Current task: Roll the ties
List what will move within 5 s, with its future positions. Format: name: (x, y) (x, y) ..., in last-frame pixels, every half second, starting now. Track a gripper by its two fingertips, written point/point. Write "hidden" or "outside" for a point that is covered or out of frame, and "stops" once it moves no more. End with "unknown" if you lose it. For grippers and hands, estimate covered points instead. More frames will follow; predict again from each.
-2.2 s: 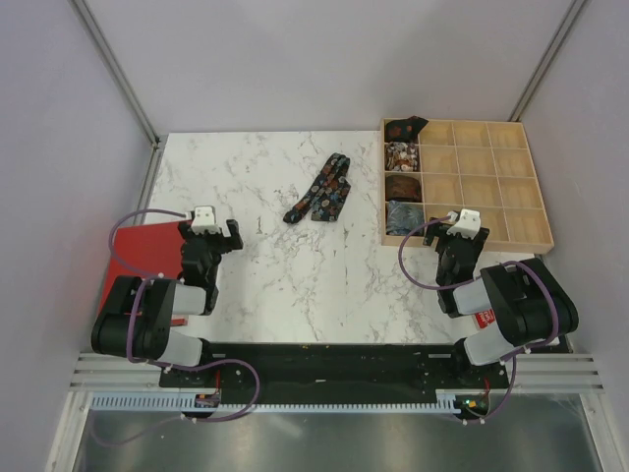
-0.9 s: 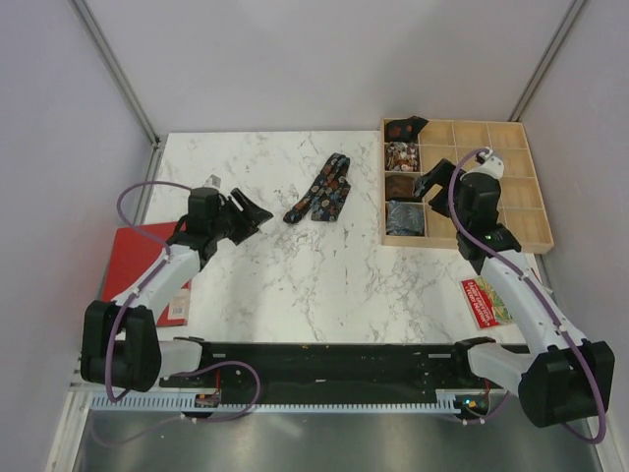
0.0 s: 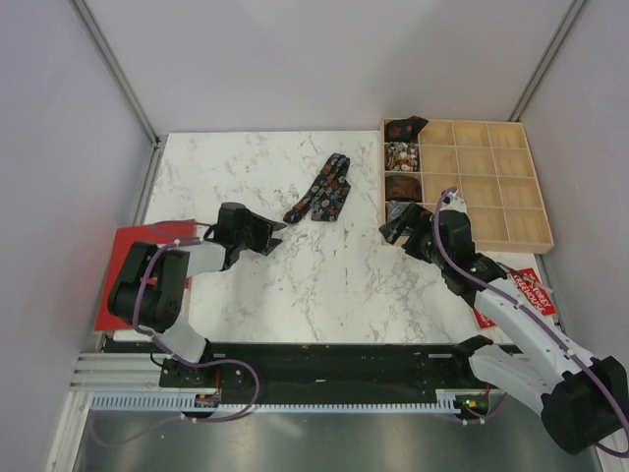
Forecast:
dark floral tie: (324, 193) (324, 193) (324, 193) (324, 193) (324, 193) (324, 193) (323, 190) (313, 199) (301, 231) (302, 254) (302, 256)
robot's left gripper: (281, 239)/(285, 225) (286, 233)/(289, 222) (287, 229)/(292, 211) (287, 227)/(291, 211) (289, 224)/(293, 210) (290, 220)/(290, 218) (285, 209)/(285, 209) (258, 200)/(258, 200) (229, 262)/(229, 262) (223, 297)/(223, 297) (221, 299)/(221, 299)
robot's right gripper: (382, 228)/(406, 241) (384, 232)/(408, 243) (387, 239)/(413, 250) (393, 250)/(419, 261) (392, 251)/(418, 262) (392, 252)/(418, 262) (373, 258)/(398, 267) (355, 252)/(381, 260) (347, 242)/(373, 251) (325, 253)/(351, 261) (299, 246)/(320, 253)

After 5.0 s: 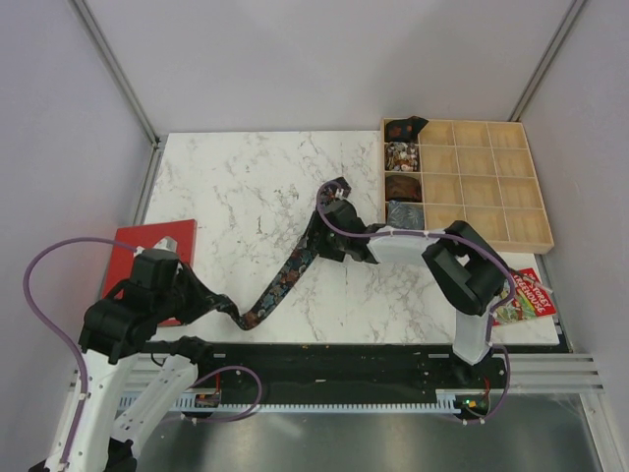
dark floral tie: (302, 256) (285, 238) (291, 222) (301, 210) (301, 210) (302, 209) (302, 209) (302, 209) (306, 207) stops
robot's left gripper: (221, 299)/(221, 299) (219, 292)/(219, 292) (229, 271)/(229, 271) (231, 281)/(231, 281) (233, 286)/(233, 286) (238, 283)/(238, 283) (248, 267)/(248, 267) (255, 261)/(255, 261) (262, 254)/(262, 254) (275, 252)/(275, 252) (278, 251)/(279, 251)
robot's right gripper: (299, 246)/(320, 253) (294, 236)/(296, 238) (313, 198)/(316, 200) (313, 205)/(329, 213) (279, 257)/(283, 259) (256, 273)/(260, 274) (258, 279)/(262, 280) (260, 277)/(268, 279) (285, 253)/(299, 257) (305, 262)/(322, 265) (302, 271)/(319, 273)

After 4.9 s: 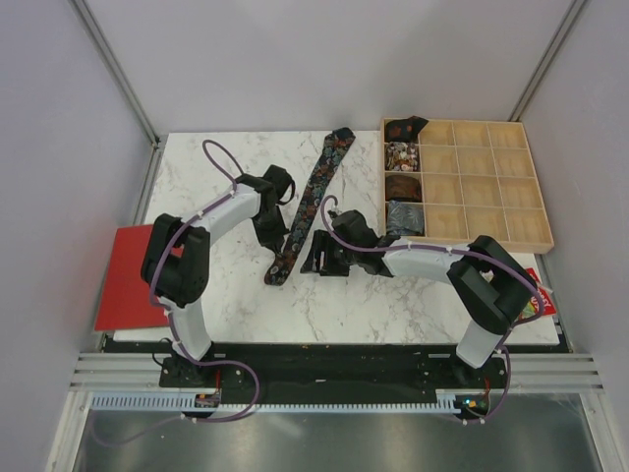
robot's left gripper: (278, 251)/(278, 251) (274, 247)/(290, 242) (245, 241)/(261, 236) (233, 279)/(248, 272) (247, 279)/(261, 272) (258, 282)/(270, 275) (263, 286)/(274, 278) (268, 290)/(279, 281) (268, 291)/(281, 280) (279, 286)/(284, 282) (283, 285)/(284, 285)
robot's right gripper: (302, 270)/(320, 272) (297, 274)/(316, 276) (283, 264)/(286, 264) (266, 249)/(266, 249) (280, 252)/(280, 252) (285, 256)/(285, 256) (287, 257)/(287, 257) stops

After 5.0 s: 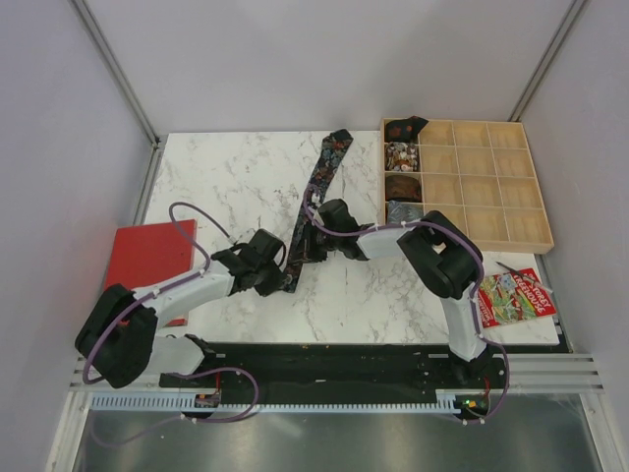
dark floral tie: (310, 208) (310, 232) stops
robot's left gripper: (283, 285)/(284, 285) (274, 305)/(275, 305) (271, 304)/(272, 303) (273, 302)/(273, 302) (281, 291)/(281, 291) (288, 280)/(288, 280) (288, 272)/(288, 272) (291, 270)/(291, 270) (286, 268)/(297, 261) (275, 259)/(285, 253) (256, 280)/(266, 275)
robot's right gripper: (290, 260)/(290, 260) (284, 263)/(284, 263) (285, 287)/(285, 287) (287, 284)/(287, 284) (289, 285)/(289, 285) (290, 290)/(290, 290) (298, 281)/(298, 281) (307, 273)/(312, 273) (313, 276)/(319, 275) (301, 280)/(307, 279) (286, 277)/(291, 276)

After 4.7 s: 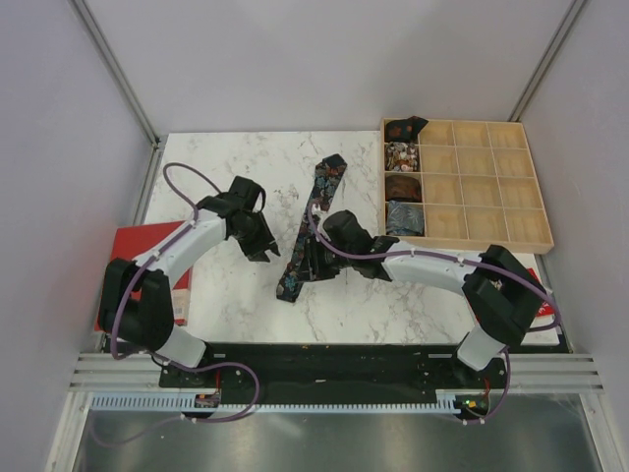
dark floral tie: (309, 229) (309, 229) (309, 228) (310, 227) (310, 227) (310, 227) (310, 227) (310, 233) (310, 244) (308, 250) (308, 249)
robot's left gripper: (270, 259)/(279, 254) (253, 287)/(263, 281) (261, 293)/(270, 288) (275, 292)/(286, 285) (277, 292)/(290, 284) (281, 298)/(293, 288) (291, 290)/(292, 290) (288, 295)/(288, 295) (281, 305)/(281, 305) (275, 313)/(275, 313) (281, 299)/(281, 299)
robot's right gripper: (296, 279)/(302, 278) (283, 275)/(288, 275) (288, 275)/(292, 274) (289, 275)/(294, 275) (290, 274)/(294, 274) (290, 274)/(294, 274) (291, 273)/(295, 273) (294, 273)/(298, 273) (289, 272)/(294, 272) (282, 291)/(287, 291) (282, 297)/(287, 296)

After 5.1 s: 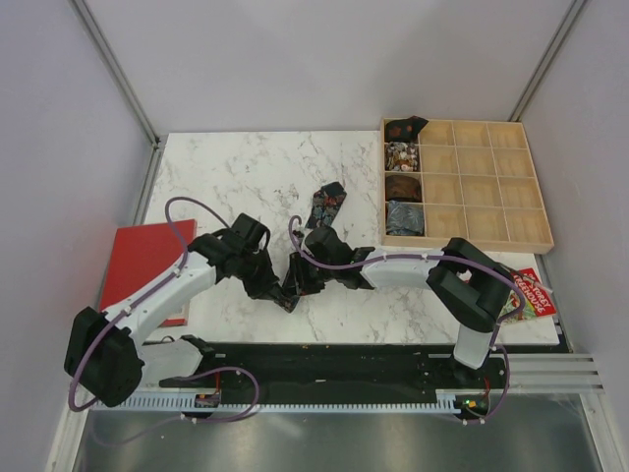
robot's left gripper: (283, 296)/(283, 296) (299, 284)/(299, 284) (300, 274)/(300, 274) (295, 268)/(299, 265) (290, 262)/(301, 254) (269, 246)/(273, 245) (266, 261)/(267, 261) (284, 268)/(285, 268) (294, 278)/(295, 277) (290, 282)/(290, 282) (280, 280)/(280, 280)
robot's right gripper: (283, 296)/(288, 295) (302, 275)/(310, 275) (309, 267)/(318, 267) (316, 270)/(326, 271) (319, 275)/(331, 274) (316, 289)/(334, 281) (310, 294)/(326, 279) (303, 292)/(316, 276) (299, 292)/(310, 276) (311, 297)/(326, 279) (317, 306)/(325, 296)

